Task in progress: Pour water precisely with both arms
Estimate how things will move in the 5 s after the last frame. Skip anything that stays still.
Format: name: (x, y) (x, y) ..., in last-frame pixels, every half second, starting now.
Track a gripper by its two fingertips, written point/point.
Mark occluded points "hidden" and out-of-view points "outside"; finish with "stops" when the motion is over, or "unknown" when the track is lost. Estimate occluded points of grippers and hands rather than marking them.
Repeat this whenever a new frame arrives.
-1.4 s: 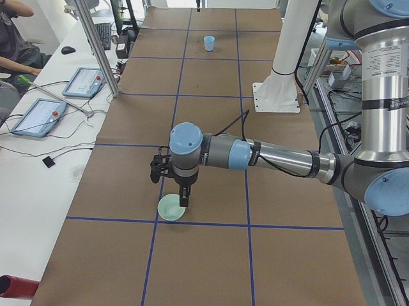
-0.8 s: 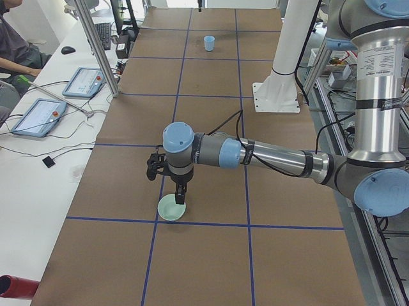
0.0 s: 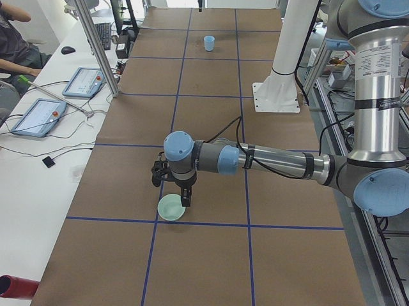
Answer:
pale green bowl: (171, 208) (171, 208) (171, 208) (171, 208) (171, 208) hidden hidden hidden hidden (188, 92) (190, 92)
robot's left gripper: (188, 203)/(189, 181) (177, 210)/(179, 189) (170, 221)/(171, 201) (171, 227)/(173, 206) (174, 228)/(175, 211) (170, 209)/(170, 209) (168, 149)/(168, 148) (183, 104)/(183, 104) (188, 97)/(188, 96) (190, 97)/(190, 97) (192, 97)/(192, 97)

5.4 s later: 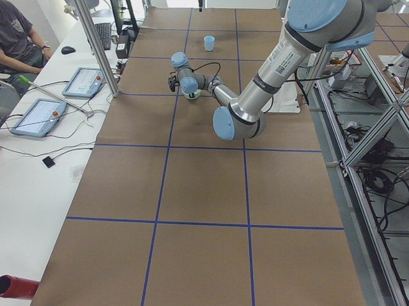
robot's left gripper: (193, 97)/(193, 97) (195, 98)/(194, 97) (192, 93)/(191, 86) (192, 87)/(190, 77) (194, 91)/(192, 80) (195, 93)/(192, 81) stops
robot's right gripper: (201, 12)/(200, 7) (201, 12)/(200, 7) (201, 12)/(200, 8) (202, 17)/(199, 13) (208, 29)/(203, 26) (214, 30)/(207, 27) (214, 30)/(207, 27) (214, 33)/(208, 29) (215, 39)/(209, 35) (215, 41)/(209, 36) (215, 43)/(209, 39)

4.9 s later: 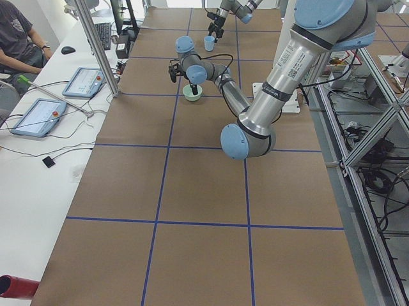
light blue cup: (209, 43) (209, 43) (209, 43) (209, 43) (209, 43) (208, 43) (207, 43) (201, 47) (190, 53) (189, 60) (187, 68)
robot's left gripper: (195, 95)/(193, 82) (195, 95)/(193, 83) (195, 95)/(192, 82) (195, 94)/(192, 82) (195, 94)/(192, 82) (195, 94)/(192, 82) (195, 94)/(192, 82) (194, 94)/(191, 82) (188, 102)/(186, 89) (183, 111)/(181, 97) (182, 114)/(180, 101)
robot's right gripper: (215, 42)/(209, 38) (214, 45)/(208, 40) (213, 46)/(207, 41) (213, 46)/(207, 41) (212, 46)/(206, 41) (211, 46)/(206, 42) (210, 46)/(205, 43) (204, 48)/(199, 45) (193, 59)/(189, 54) (193, 69)/(189, 64) (193, 74)/(187, 67)

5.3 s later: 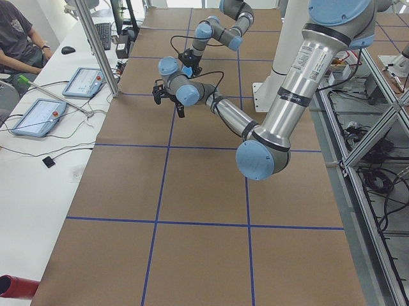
light blue cup: (187, 72) (185, 74) (185, 70) (187, 67) (188, 65) (187, 64) (186, 55) (186, 42) (192, 38) (197, 33) (203, 29)
robot's left gripper: (183, 118)/(181, 104) (182, 126)/(181, 112) (181, 129)/(181, 114) (181, 129)/(181, 115) (181, 130)/(181, 114) (181, 129)/(181, 114) (182, 127)/(181, 112) (181, 127)/(181, 111) (181, 125)/(181, 109) (182, 122)/(181, 106) (183, 121)/(182, 105)
robot's right gripper: (192, 77)/(185, 70) (190, 75)/(182, 69) (191, 72)/(182, 68) (192, 68)/(183, 66) (192, 66)/(183, 64) (191, 66)/(182, 61) (190, 58)/(184, 49) (189, 48)/(187, 40) (197, 37)/(196, 31) (202, 33)/(202, 29) (203, 31)/(203, 27)

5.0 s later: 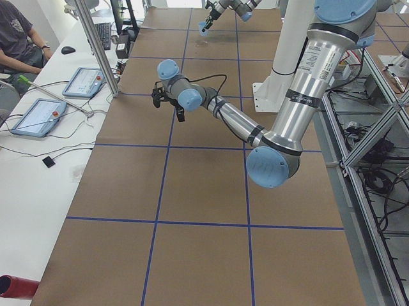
robot's left gripper: (183, 121)/(182, 105) (183, 120)/(182, 105) (184, 120)/(183, 105) (184, 120)/(183, 105) (184, 120)/(183, 105) (184, 120)/(183, 105) (183, 119)/(182, 104) (186, 110)/(185, 96) (188, 100)/(187, 88) (191, 102)/(190, 90) (192, 105)/(191, 94)
robot's right gripper: (203, 31)/(203, 27) (205, 34)/(205, 30) (205, 36)/(205, 32) (206, 37)/(205, 33) (206, 37)/(206, 32) (206, 35)/(206, 30) (205, 28)/(204, 24) (198, 23)/(198, 18) (190, 14)/(189, 9) (189, 6)/(187, 1) (191, 3)/outside

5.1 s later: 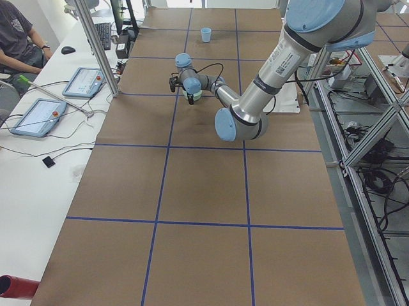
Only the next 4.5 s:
pale green bowl: (192, 93) hidden hidden hidden hidden hidden hidden hidden hidden (195, 176)
robot's left gripper: (192, 105)/(191, 94) (192, 100)/(192, 98) (189, 95)/(189, 94) (189, 121)/(189, 121) (192, 159)/(192, 158) (192, 178)/(192, 178) (193, 183)/(193, 182) (192, 186)/(193, 180) (183, 181)/(187, 163) (173, 179)/(179, 162)

